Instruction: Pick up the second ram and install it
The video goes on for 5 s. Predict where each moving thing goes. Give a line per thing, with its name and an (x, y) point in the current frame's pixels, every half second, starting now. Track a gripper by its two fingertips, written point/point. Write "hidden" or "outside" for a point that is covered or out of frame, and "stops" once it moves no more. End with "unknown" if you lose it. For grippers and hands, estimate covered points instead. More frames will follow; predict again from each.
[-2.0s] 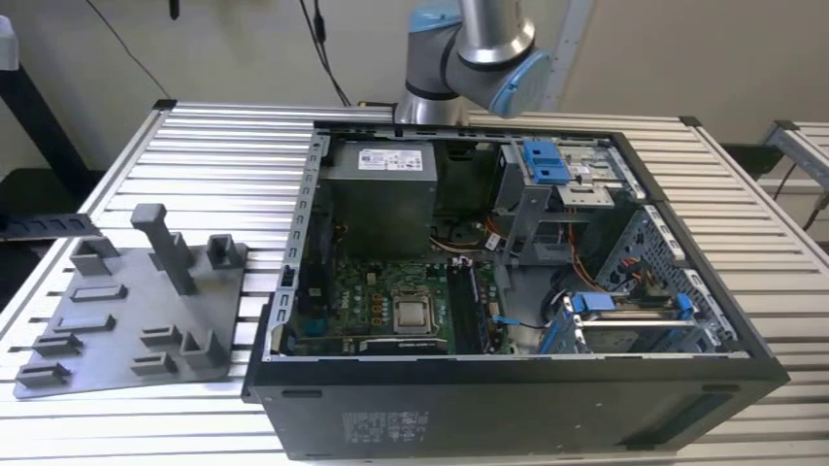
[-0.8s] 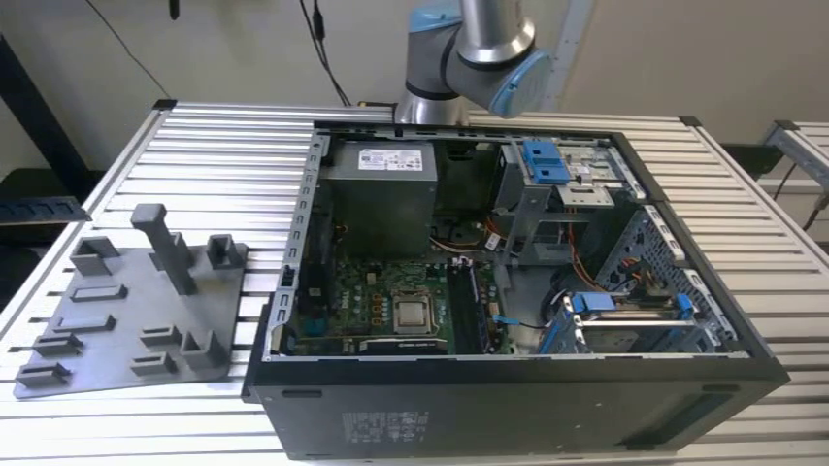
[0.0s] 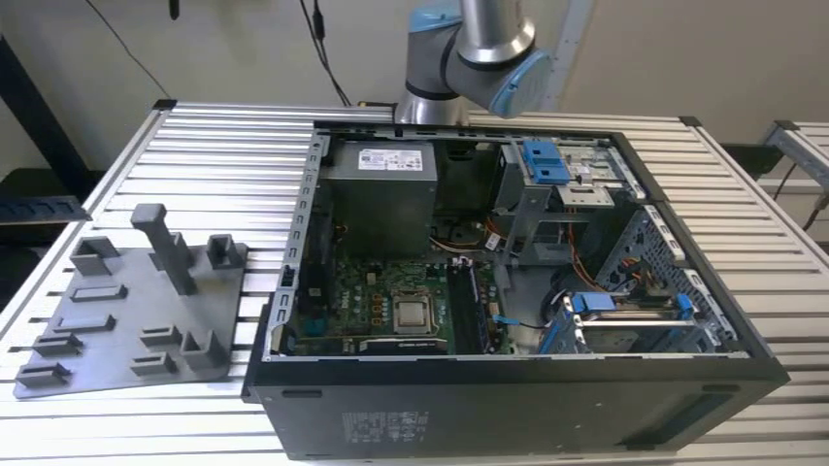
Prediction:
RAM stick with white label: (0, 211) (14, 210) (29, 210) (43, 209) (58, 208) (79, 208) (105, 207) (127, 207) (150, 206) (171, 206) (190, 206)
gripper: outside outside (11, 211)/(8, 214) (30, 209)/(27, 213) (50, 208)/(48, 212) (74, 207)/(71, 211) (96, 206)/(95, 210) (118, 206)/(117, 209) (141, 205)/(140, 209) (163, 205)/(162, 208) (182, 204)/(181, 207)

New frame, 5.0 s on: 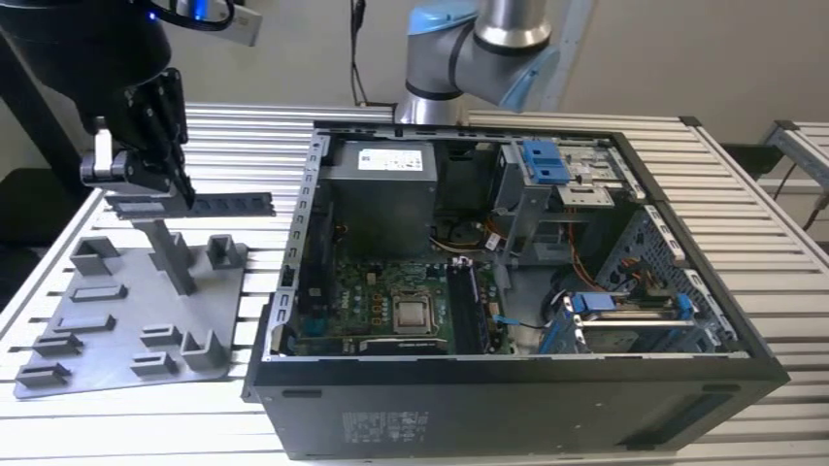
RAM stick with white label: (190, 206) (198, 205) (206, 205) (216, 204) (230, 203) (249, 203) (268, 203) (285, 202) (303, 202) (321, 201) (337, 200)
gripper: (182, 204)/(181, 207) (192, 203)/(191, 207) (198, 202)/(197, 206) (207, 202)/(206, 205) (222, 201)/(221, 205) (240, 201)/(239, 204) (257, 200)/(257, 203) (274, 199)/(274, 202) (292, 198)/(291, 201) (309, 197)/(308, 201) (326, 196)/(325, 200)

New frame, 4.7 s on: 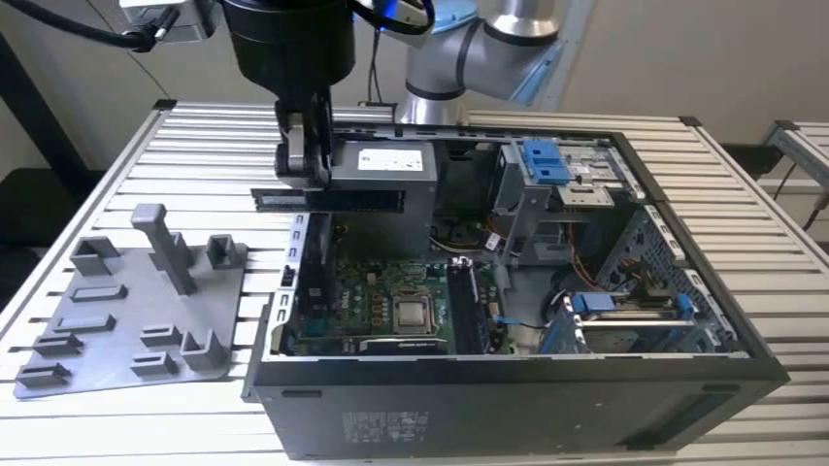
RAM stick with white label: (328, 201) (342, 200) (357, 199) (374, 199) (386, 198) (399, 198) (412, 198) (426, 198) (440, 198) (458, 198) (477, 198)
gripper: (316, 197)/(315, 200) (332, 196)/(332, 199) (348, 195)/(348, 199) (364, 194)/(364, 198) (377, 194)/(377, 198) (388, 194)/(388, 197) (400, 194)/(400, 197) (405, 194)/(405, 197) (420, 193)/(421, 196) (444, 193)/(444, 196) (467, 193)/(467, 196)

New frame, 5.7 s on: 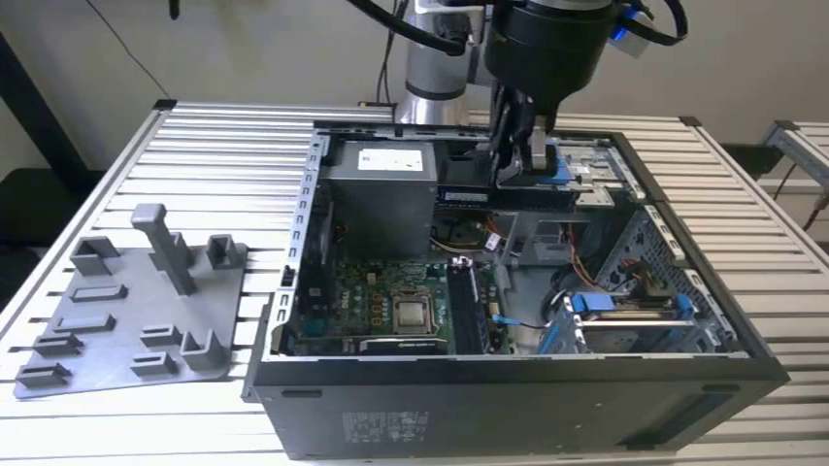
RAM stick with white label: (506, 198) (513, 198) (513, 198) (512, 197) (510, 194) (508, 187) (505, 179) (502, 172) (500, 165) stops
gripper: (496, 192)/(497, 196) (503, 192)/(504, 196) (503, 192)/(504, 196) (503, 192)/(504, 195) (502, 190)/(502, 193) (498, 181)/(499, 184) (494, 171)/(495, 174) (490, 161)/(491, 164) (488, 155)/(489, 158) stops

